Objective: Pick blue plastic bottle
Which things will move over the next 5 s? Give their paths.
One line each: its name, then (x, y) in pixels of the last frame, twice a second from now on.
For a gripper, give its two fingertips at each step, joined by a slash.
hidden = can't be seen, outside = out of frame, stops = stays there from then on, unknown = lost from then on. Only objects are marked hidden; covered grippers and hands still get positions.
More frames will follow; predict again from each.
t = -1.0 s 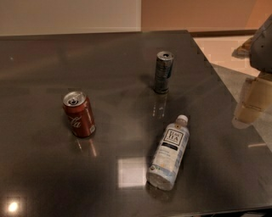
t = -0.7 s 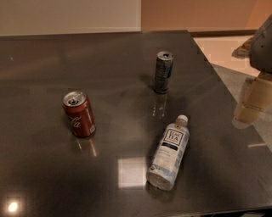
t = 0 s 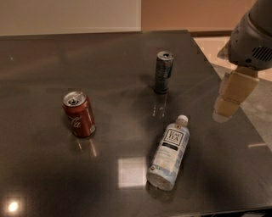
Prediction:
plastic tea bottle with blue and white label: (169, 154) (169, 154) (169, 154) (169, 154) (169, 154) (169, 154) (169, 154) (168, 154) (167, 156) (165, 146) (159, 131)
robot gripper: (220, 120)/(218, 56) (198, 120)/(202, 61) (182, 128)/(184, 69) (183, 139)/(166, 79) (188, 150)/(153, 89) (196, 161)/(148, 101) (200, 174)/(146, 114) (190, 174)/(152, 131) (181, 167)/(159, 140) (178, 155)/(160, 130) (173, 140)/(154, 114)

